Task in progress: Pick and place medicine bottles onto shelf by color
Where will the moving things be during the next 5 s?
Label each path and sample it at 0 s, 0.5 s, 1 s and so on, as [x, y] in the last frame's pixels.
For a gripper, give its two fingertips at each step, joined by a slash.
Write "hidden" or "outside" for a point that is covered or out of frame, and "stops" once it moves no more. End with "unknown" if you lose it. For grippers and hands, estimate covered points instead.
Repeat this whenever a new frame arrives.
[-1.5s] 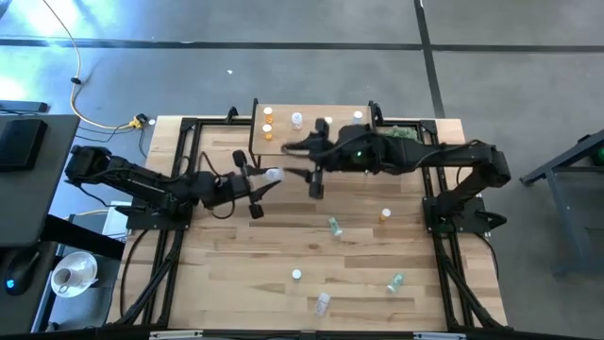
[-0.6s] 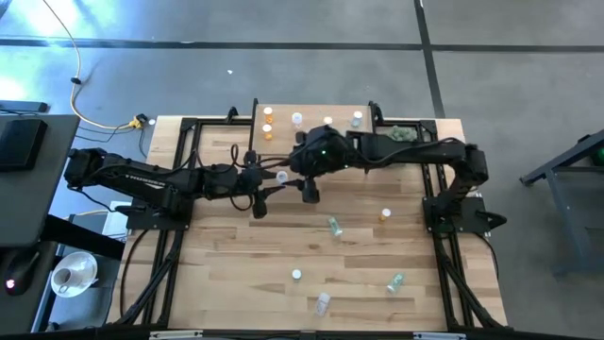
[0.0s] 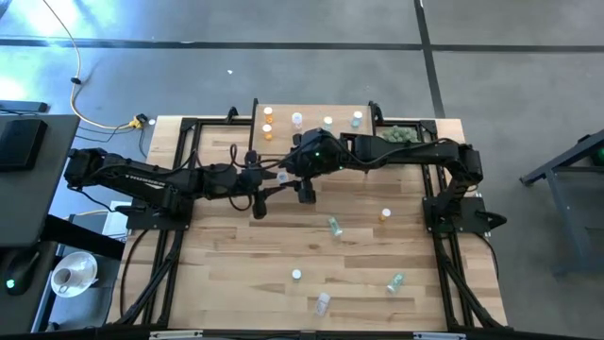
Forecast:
purple medicine bottle with white cap: [282, 178] [283, 177] [284, 176] [285, 170] [294, 158] [305, 160] [305, 152] [300, 135] [297, 130] [296, 136] [296, 135]
robot's left gripper: [284, 178]/[286, 186] [285, 176]/[287, 185] [285, 175]/[287, 184] [284, 171]/[288, 186] [284, 169]/[287, 184] [284, 169]/[287, 185] [282, 167]/[286, 183] [276, 163]/[281, 179] stops
robot's right gripper: [281, 184]/[280, 169] [282, 184]/[281, 170] [282, 182]/[282, 173] [283, 178]/[282, 169] [287, 160]/[287, 150] [307, 165]/[308, 156] [303, 156]/[305, 149] [296, 131]/[300, 125] [294, 135]/[297, 128] stops

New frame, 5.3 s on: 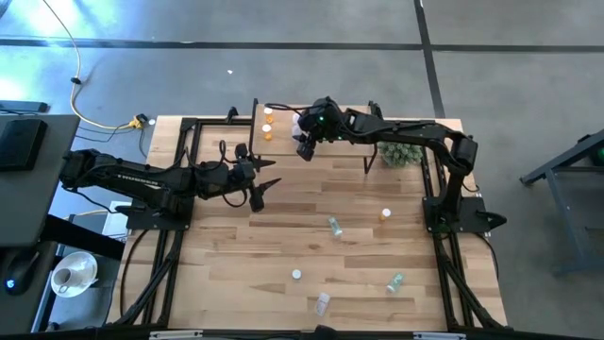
robot's left gripper: [276, 163]/[281, 179] [276, 163]/[281, 179] [276, 164]/[281, 179] [279, 171]/[282, 187] [278, 173]/[281, 189] stops
robot's right gripper: [294, 137]/[298, 129] [294, 137]/[299, 128] [300, 137]/[304, 127] [318, 169]/[319, 159] [336, 185]/[338, 174] [360, 196]/[363, 185] [363, 209]/[367, 199] [374, 244]/[374, 233] [384, 260]/[384, 249] [384, 272]/[383, 259] [396, 288]/[394, 276]

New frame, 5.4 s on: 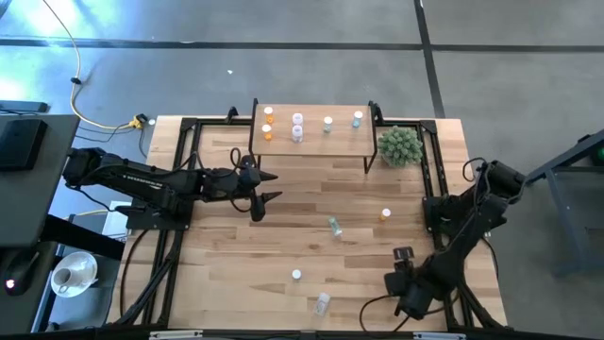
green medicine bottle with white cap: hidden hidden hidden hidden hidden hidden [331, 221] [316, 205] [312, 215] [307, 218] [305, 215]
robot's left gripper: [278, 178]/[282, 193] [278, 178]/[282, 192] [278, 178]/[282, 193] [278, 178]/[282, 193] [278, 178]/[282, 193] [279, 180]/[282, 195] [280, 181]/[283, 195] [287, 183]/[288, 198] [303, 201]/[302, 218] [305, 208]/[302, 226] [305, 209]/[302, 224]
robot's right gripper: [398, 289]/[395, 277] [397, 289]/[394, 277] [397, 289]/[394, 277] [397, 286]/[395, 277] [384, 286]/[383, 280] [347, 258]/[347, 252] [326, 221]/[328, 215] [313, 207]/[314, 200] [310, 219]/[311, 212] [303, 221]/[304, 214] [302, 218]/[303, 212]

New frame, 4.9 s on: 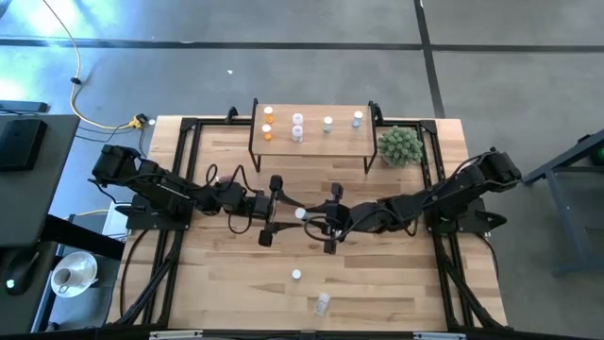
green medicine bottle with white cap: [305, 215] [305, 215] [305, 216] [304, 215] [304, 214] [304, 213] [305, 210] [305, 203] stops
robot's left gripper: [305, 208]/[302, 225] [304, 211]/[303, 222] [304, 213]/[302, 222] [304, 212]/[302, 223] [305, 207]/[303, 219] [304, 209]/[304, 216] [305, 207]/[304, 214] [304, 198]/[305, 205] [302, 196]/[303, 202] [302, 199]/[303, 205] [304, 201]/[304, 207]
robot's right gripper: [302, 218]/[303, 212] [302, 219]/[303, 212] [301, 219]/[302, 213] [301, 219]/[302, 212] [301, 219]/[302, 213] [301, 219]/[302, 212] [303, 218]/[304, 208] [317, 196]/[321, 182] [310, 186]/[312, 172] [301, 207]/[300, 194] [300, 206]/[299, 193]

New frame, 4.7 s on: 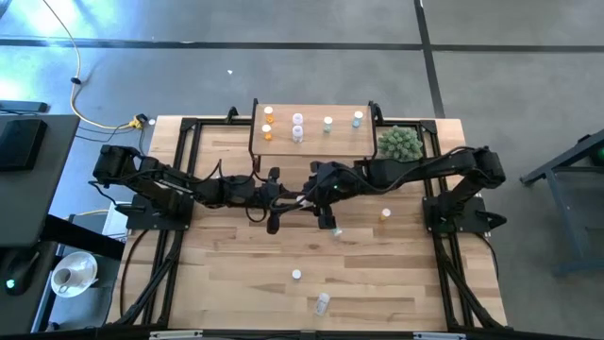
green medicine bottle with white cap: [303, 201] [304, 202] [305, 202] [306, 202] [308, 198] [324, 174] [357, 131] [343, 137] [332, 140] stops
robot's right gripper: [301, 209]/[299, 196] [300, 206]/[299, 193] [301, 208]/[300, 195] [302, 205]/[301, 198] [302, 205]/[302, 198] [316, 176]/[317, 169] [350, 133]/[354, 126] [336, 140]/[339, 135] [326, 140]/[330, 135] stops

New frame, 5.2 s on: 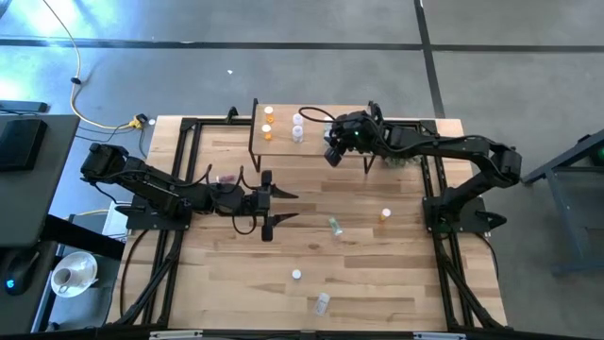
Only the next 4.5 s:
robot's left gripper: [299, 199]/[299, 214] [299, 199]/[299, 214] [299, 199]/[299, 214] [292, 193]/[294, 208] [285, 195]/[287, 209] [280, 198]/[282, 211] [277, 227]/[276, 242] [280, 252]/[278, 266] [286, 261]/[285, 275] [294, 268]/[292, 281]
robot's right gripper: [325, 138]/[330, 132] [323, 137]/[329, 130] [322, 131]/[328, 124] [334, 145]/[339, 137] [347, 186]/[351, 177] [340, 213]/[341, 203] [333, 217]/[334, 207] stops

